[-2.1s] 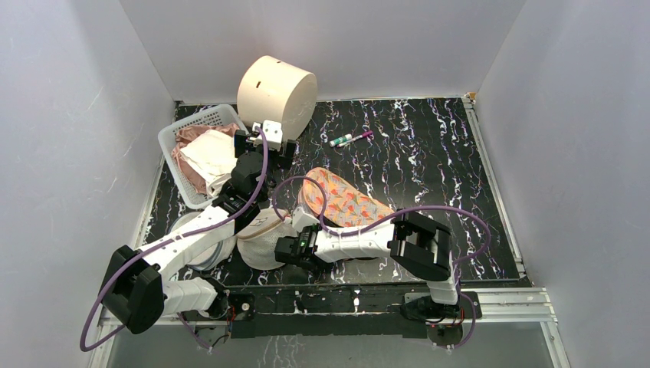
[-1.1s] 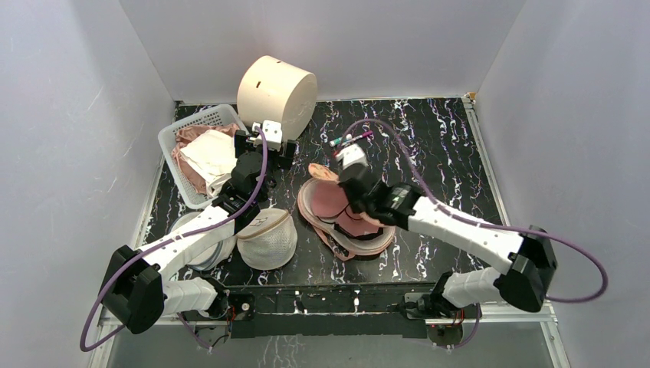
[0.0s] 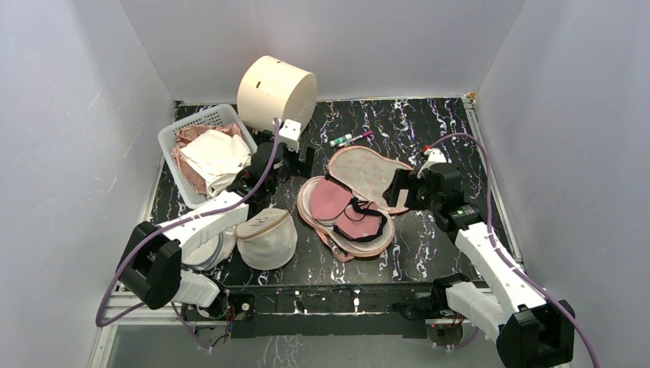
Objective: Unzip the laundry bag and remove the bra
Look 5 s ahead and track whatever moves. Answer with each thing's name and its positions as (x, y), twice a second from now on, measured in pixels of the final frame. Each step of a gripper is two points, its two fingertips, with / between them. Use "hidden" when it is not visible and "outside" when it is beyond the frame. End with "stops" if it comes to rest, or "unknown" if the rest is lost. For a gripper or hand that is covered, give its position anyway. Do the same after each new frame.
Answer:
pink bra with black straps: (346, 210) (346, 210) (346, 210) (346, 210) (347, 210) (348, 209) (339, 192) (312, 162) (283, 125) (255, 81) (232, 90)
robot's left gripper: (285, 145)/(313, 155) (296, 174)/(323, 186) (299, 198)/(325, 203) (301, 201)/(321, 203) (309, 202)/(320, 203) (317, 204)/(318, 204) (309, 162)/(309, 162) (256, 105)/(256, 105) (222, 48)/(222, 48) outside outside
robot's right gripper: (385, 194)/(410, 194) (386, 198)/(411, 198) (386, 198)/(410, 197) (387, 200)/(411, 198) (387, 199)/(411, 197) (387, 199)/(411, 198) (386, 200)/(410, 198) (385, 201)/(409, 200) (381, 206)/(404, 205) (378, 210)/(401, 209) (375, 215)/(396, 213)

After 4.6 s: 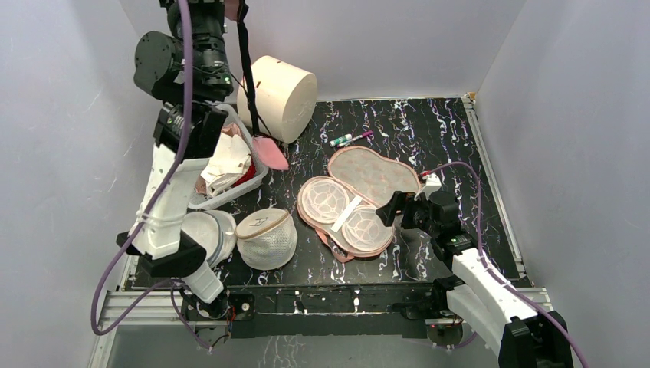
pink bra with black straps: (252, 78) (226, 94) (210, 112) (215, 130) (219, 141) (219, 147) (219, 147) (218, 148) (218, 150) (214, 151) (209, 152)
robot's left gripper: outside outside (143, 50)/(143, 50) (177, 124)/(177, 124) (196, 156)/(196, 155) (179, 159)/(201, 144) (222, 145)/(231, 142) (224, 167)/(228, 165) (220, 156)/(235, 150) (276, 143)/(297, 142) (297, 132)/(318, 143)
robot's right gripper: (378, 210)/(400, 209) (374, 215)/(396, 214) (374, 215)/(395, 213) (373, 215)/(395, 213) (373, 215)/(394, 214) (373, 215)/(394, 213) (373, 215)/(393, 214) (372, 216)/(393, 214) (371, 209)/(392, 208) (374, 212)/(395, 214) (403, 184)/(423, 197)

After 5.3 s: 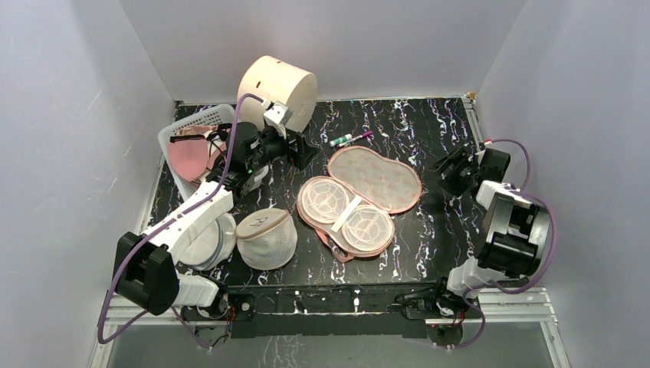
robot's left gripper: (300, 135)/(320, 148) (301, 135)/(320, 149) (301, 136)/(320, 149) (302, 137)/(320, 150) (298, 137)/(320, 150) (284, 131)/(310, 143) stops
robot's right gripper: (428, 168)/(438, 179) (410, 152)/(420, 158) (381, 150)/(391, 153) (379, 151)/(390, 152) (394, 164)/(417, 168) (414, 160)/(439, 164) (408, 171)/(425, 172) (412, 170)/(413, 170) (416, 156)/(416, 156) (371, 187)/(371, 187) (357, 234)/(357, 234)

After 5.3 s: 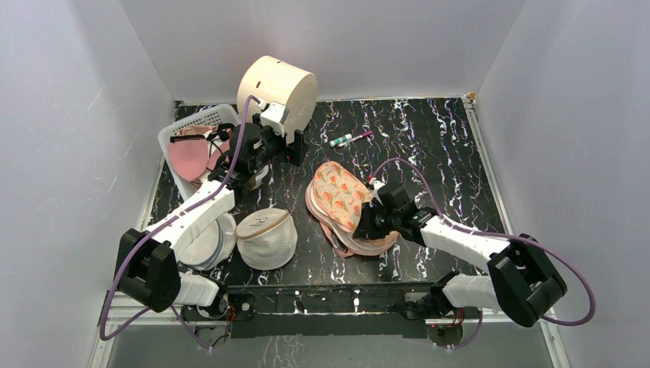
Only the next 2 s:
robot's left gripper: (284, 133)/(310, 145) (284, 133)/(310, 145) (285, 133)/(310, 145) (282, 136)/(308, 146) (243, 131)/(275, 136)
robot's right gripper: (354, 235)/(354, 235) (357, 226)/(358, 226) (354, 233)/(370, 234) (372, 193)/(400, 195) (400, 145)/(434, 150)

